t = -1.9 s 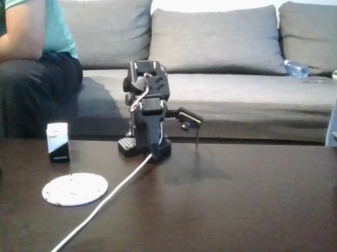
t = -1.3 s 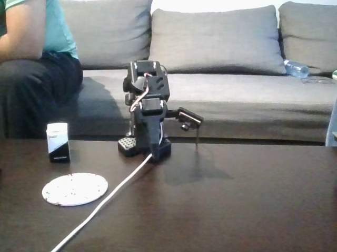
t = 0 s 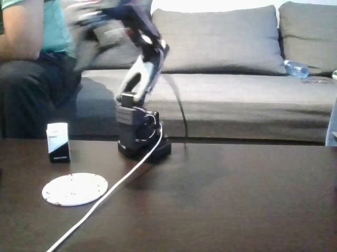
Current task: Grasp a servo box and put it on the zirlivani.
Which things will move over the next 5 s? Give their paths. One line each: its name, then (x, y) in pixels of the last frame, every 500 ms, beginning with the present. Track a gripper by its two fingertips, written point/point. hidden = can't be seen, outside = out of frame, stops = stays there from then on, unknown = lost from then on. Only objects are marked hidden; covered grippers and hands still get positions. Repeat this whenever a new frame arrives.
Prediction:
white, blue and black servo box: (58, 143) (58, 143) (58, 143) (58, 143) (58, 143) (58, 143) (58, 143) (58, 143) (62, 142) (60, 125) (61, 126)
gripper: (70, 78)/(70, 78) (58, 99)/(58, 99) (57, 109)/(33, 108) (61, 109)/(31, 110) (62, 119)/(32, 120) (70, 122)/(40, 125) (73, 127)/(43, 131) (68, 135)/(40, 137) (68, 136)/(52, 137) (65, 115)/(49, 116) (62, 118)/(47, 120)

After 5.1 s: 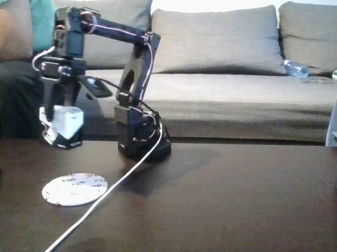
white, blue and black servo box: (62, 127) (70, 150) (71, 161) (66, 168) stops
gripper: (65, 120)/(51, 122) (74, 146)/(62, 151) (74, 148)/(56, 155) (69, 132)/(43, 137) (126, 119)/(126, 119) (144, 157)/(144, 157) stops

